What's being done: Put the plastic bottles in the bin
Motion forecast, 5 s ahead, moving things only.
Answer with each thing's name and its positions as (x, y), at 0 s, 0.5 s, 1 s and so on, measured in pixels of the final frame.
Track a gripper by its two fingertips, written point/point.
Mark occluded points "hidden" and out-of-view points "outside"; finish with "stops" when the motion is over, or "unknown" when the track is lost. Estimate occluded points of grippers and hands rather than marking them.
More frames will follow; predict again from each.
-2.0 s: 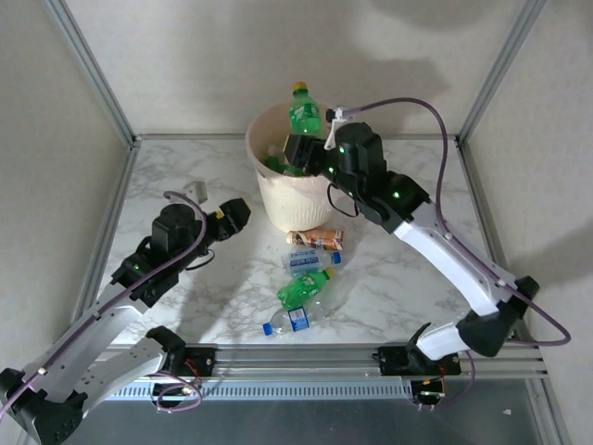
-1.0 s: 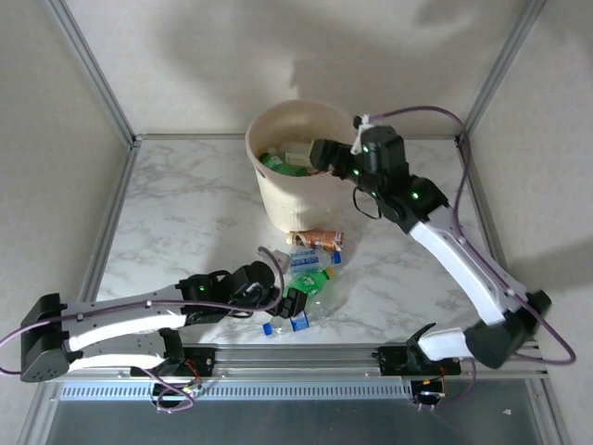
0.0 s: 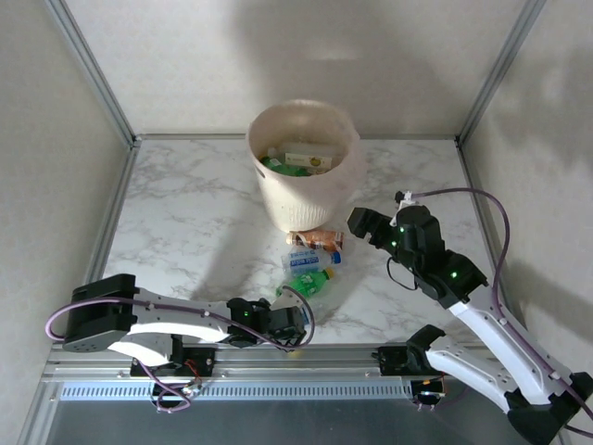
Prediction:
clear Pepsi bottle: (295, 317) (295, 311) (302, 268) (309, 225) (299, 119) (295, 110) (296, 135) (309, 133) stops
green soda bottle with yellow cap: (304, 286) (302, 282) (302, 282) (302, 282) (302, 282) (302, 282) (302, 282) (302, 282) (307, 282) (312, 282) (317, 282)
robot's left gripper: (274, 311)/(298, 330) (284, 314)/(299, 327) (301, 298)/(317, 310) (296, 234)/(317, 243) (285, 124)/(309, 122) (283, 124)/(306, 121) (279, 135)/(306, 131) (245, 185)/(273, 185) (259, 264)/(284, 269) (275, 282)/(303, 297) (290, 285)/(316, 303)
robot's right gripper: (354, 213)/(379, 222) (359, 225)/(383, 235) (362, 226)/(386, 237) (368, 229)/(392, 241) (364, 233)/(386, 244) (363, 235)/(385, 247) (363, 235)/(385, 247) (361, 235)/(384, 247) (359, 238)/(381, 251) stops

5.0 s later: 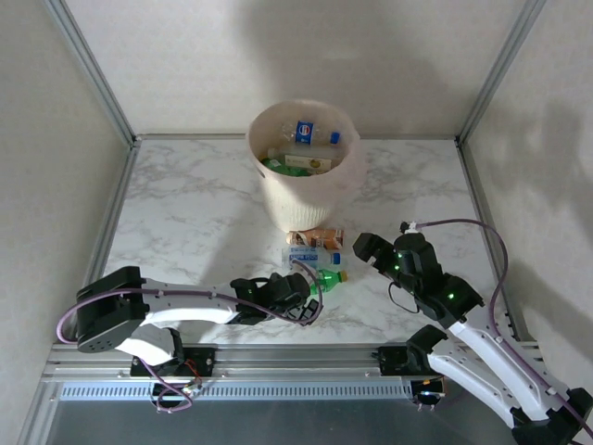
green soda bottle with yellow cap: (317, 282) (316, 281) (316, 280) (315, 280) (314, 281) (313, 280) (309, 277) (310, 230) (311, 182) (311, 141) (301, 137)
robot's left gripper: (290, 285)/(316, 303) (287, 280)/(311, 291) (287, 286)/(307, 293) (288, 286)/(307, 293) (288, 287)/(306, 294) (289, 291)/(299, 295) (289, 294)/(298, 298) (278, 285)/(301, 293) (246, 244)/(271, 242) (242, 257)/(267, 256) (245, 258)/(273, 257)
robot's right gripper: (359, 241)/(382, 255) (345, 263)/(362, 276) (340, 265)/(353, 279) (334, 270)/(345, 282) (334, 269)/(344, 280) (328, 263)/(342, 278) (328, 260)/(335, 268) (327, 261)/(334, 267) (328, 205)/(335, 209) (342, 105)/(350, 110) (319, 105)/(334, 116)

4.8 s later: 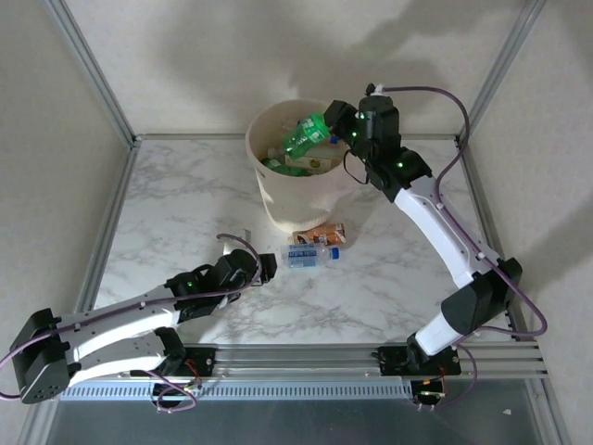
green soda bottle with yellow cap: (309, 134) (289, 141) (287, 148) (288, 151) stops
clear water bottle with blue label: (309, 255) (309, 255) (309, 255) (318, 257) (324, 261) (323, 267) (324, 267) (337, 268) (362, 230) (359, 155) (342, 126)
robot's left gripper: (245, 257)/(269, 256) (249, 256)/(279, 257) (264, 252)/(295, 258) (284, 267)/(309, 277) (312, 286)/(334, 301) (252, 248)/(280, 247) (240, 256)/(269, 253) (240, 258)/(269, 256) (243, 260)/(272, 260) (247, 262)/(276, 263) (247, 262)/(277, 263)
robot's right gripper: (331, 108)/(339, 114) (320, 113)/(337, 126) (359, 165)/(376, 176) (370, 202)/(387, 214) (363, 234)/(382, 250) (323, 256)/(353, 269) (312, 259)/(339, 269) (327, 267)/(343, 274) (354, 244)/(370, 252) (354, 138)/(373, 147) (333, 119)/(353, 126)

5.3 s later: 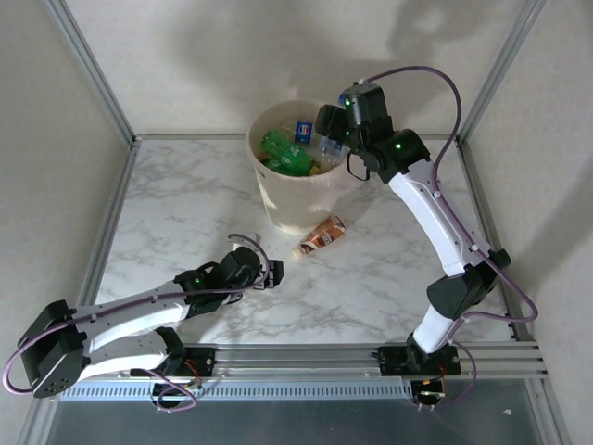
clear water bottle with blue label: (335, 132) (324, 149) stops
brown coffee bottle: (320, 237) (320, 237) (320, 237) (320, 237) (320, 237) (333, 243) (353, 256) (362, 267) (366, 270) (368, 272) (372, 215)
robot's left gripper: (248, 262)/(277, 264) (260, 251)/(290, 256) (275, 258)/(304, 270) (282, 254)/(309, 268) (284, 250)/(311, 265) (315, 258)/(338, 276) (304, 260)/(329, 276) (263, 258)/(291, 264) (259, 261)/(287, 266) (254, 261)/(282, 265) (241, 258)/(271, 257)
robot's right gripper: (326, 118)/(353, 126) (335, 124)/(365, 135) (369, 185)/(395, 198) (377, 206)/(401, 220) (378, 210)/(401, 225) (379, 213)/(402, 228) (362, 230)/(392, 244) (358, 250)/(384, 261) (365, 255)/(385, 265) (365, 259)/(385, 270) (371, 224)/(387, 234)

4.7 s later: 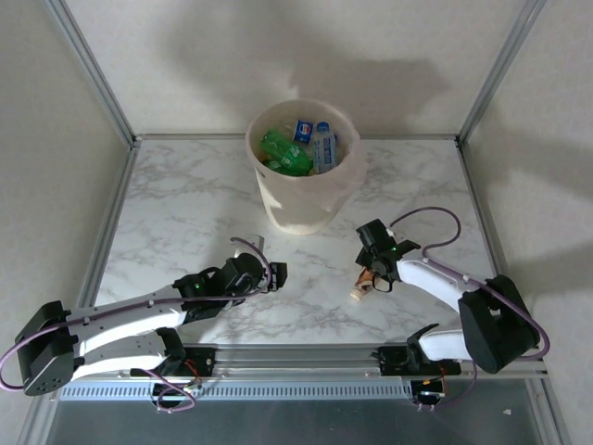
brown coffee bottle: (369, 273) (374, 177) (338, 127) (302, 142) (289, 164) (291, 166) (296, 165) stops
robot's left gripper: (253, 261)/(281, 264) (234, 255)/(264, 252) (227, 248)/(257, 242) (223, 247)/(253, 239) (220, 246)/(250, 237) (216, 243)/(246, 234) (215, 246)/(244, 238) (204, 228)/(235, 216) (154, 239)/(185, 219) (145, 235)/(175, 217) (161, 220)/(192, 209)
robot's right gripper: (367, 258)/(384, 268) (373, 164)/(391, 175) (326, 101)/(346, 107) (301, 113)/(330, 117) (303, 113)/(329, 116) (273, 143)/(297, 143) (281, 150)/(300, 150) (313, 136)/(350, 140) (387, 235)/(424, 243) (425, 239)/(456, 256) (406, 216)/(437, 223)

